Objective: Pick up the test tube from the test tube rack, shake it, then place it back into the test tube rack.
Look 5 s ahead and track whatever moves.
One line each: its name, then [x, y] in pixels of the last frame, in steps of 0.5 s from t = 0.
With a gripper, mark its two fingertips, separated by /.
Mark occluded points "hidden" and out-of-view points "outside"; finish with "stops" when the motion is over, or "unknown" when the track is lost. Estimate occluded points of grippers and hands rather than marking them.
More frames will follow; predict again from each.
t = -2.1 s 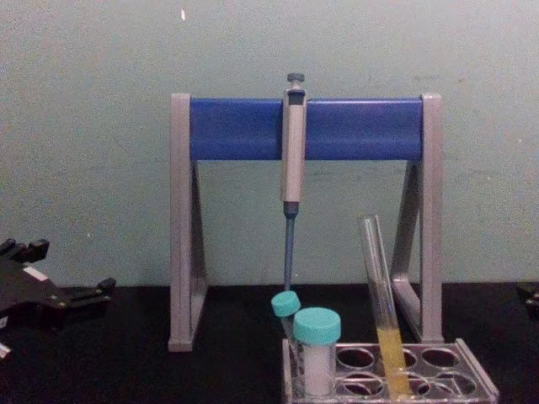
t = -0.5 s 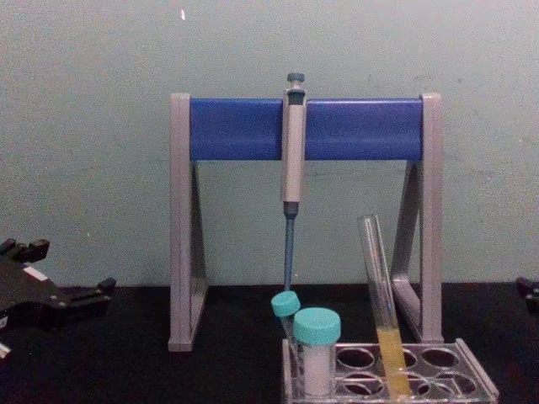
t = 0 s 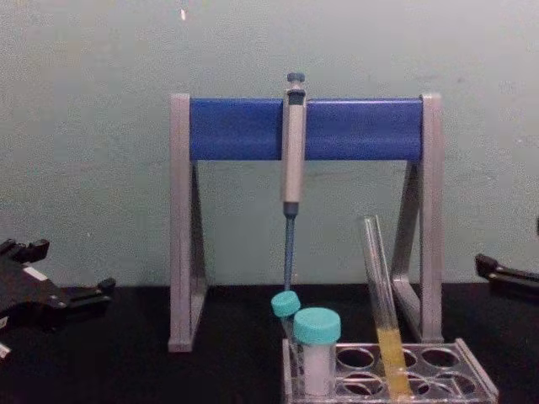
glass test tube with yellow liquid: [385, 311] [385, 311] [385, 311] [385, 311] [385, 311] [385, 311] [386, 310] [388, 310] [391, 309] [394, 299] [407, 257]
robot's right gripper: [481, 261]/outside [420, 256]/[476, 214] [375, 266]/[427, 224] [351, 263]/[400, 231] [346, 271]/[394, 243] [345, 274]/[393, 245] [349, 270]/[387, 247] [362, 263]/[378, 254] [365, 262]/[377, 255] [368, 251]/[380, 244] [384, 197]/[396, 192]

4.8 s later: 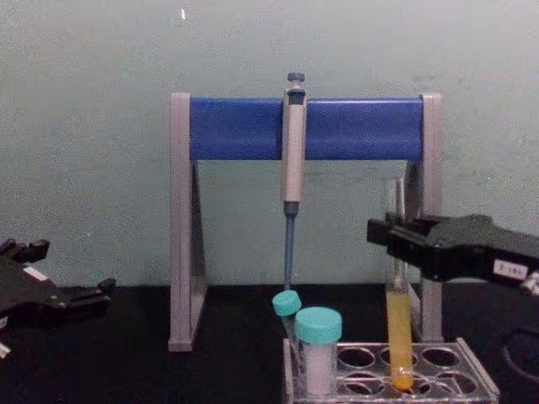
glass test tube with yellow liquid: [398, 284] [422, 217] [442, 196] [425, 197] [408, 199] [457, 208] [467, 209] [417, 198] [411, 203] [435, 219] [473, 220]
robot's right gripper: [375, 224]/[387, 218] [407, 157]/[420, 153] [426, 143]/[439, 138] [401, 135]/[414, 130] [389, 140]/[399, 135] [462, 160]/[472, 152] [449, 151]/[461, 144] [392, 142]/[404, 135] [366, 144]/[377, 138] [416, 159]/[426, 152] [448, 166]/[460, 159]

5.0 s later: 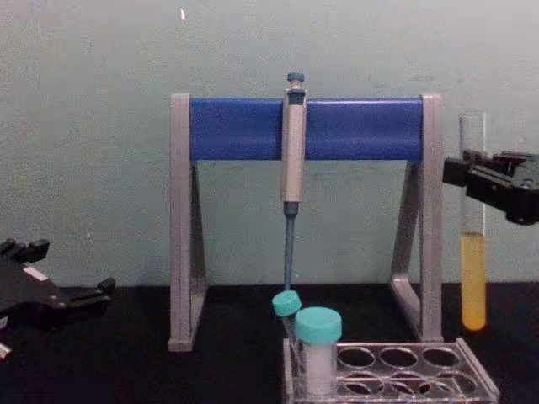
glass test tube with yellow liquid: [473, 220] [422, 204] [383, 199] [403, 218] [447, 226] [424, 216] [405, 227] [400, 237] [400, 247] [398, 258] [398, 269]
robot's right gripper: [448, 166]/[460, 159] [395, 151]/[407, 145] [365, 140]/[375, 136] [386, 154]/[395, 149] [423, 168]/[433, 161] [401, 159]/[411, 153] [385, 170]/[395, 165] [380, 181]/[390, 175] [381, 190]/[390, 185] [378, 203]/[387, 197] [376, 214]/[385, 209]

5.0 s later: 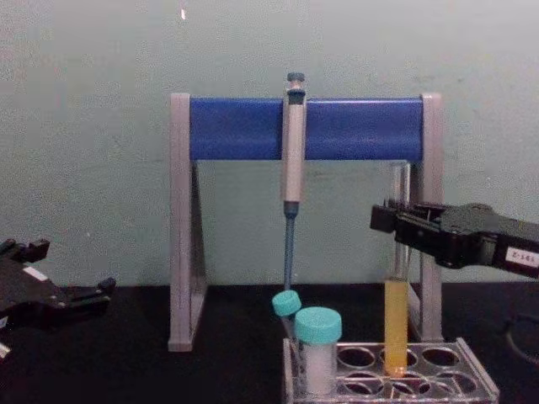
glass test tube with yellow liquid: [398, 269] [392, 286] [390, 297] [389, 306] [388, 308] [389, 309] stops
robot's right gripper: [376, 214]/[385, 209] [371, 231]/[379, 225] [368, 248]/[377, 242] [366, 257]/[375, 251] [365, 262]/[374, 256] [366, 261]/[374, 255] [366, 261]/[375, 255] [362, 262]/[375, 253] [352, 268]/[383, 248] [350, 271]/[386, 246] [368, 254]/[406, 230]

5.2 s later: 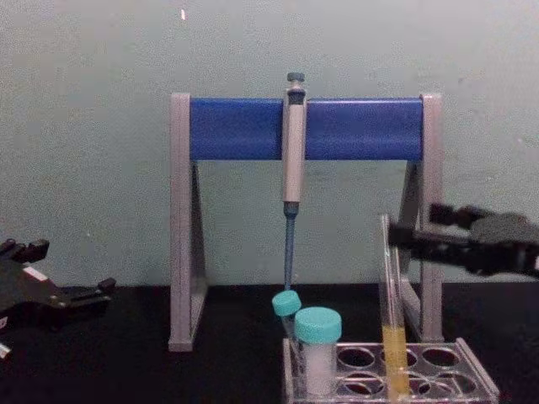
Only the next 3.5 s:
robot's right gripper: [396, 228]/[437, 206] [471, 216]/[524, 200] [477, 296]/[536, 278] [479, 303]/[537, 286] stops

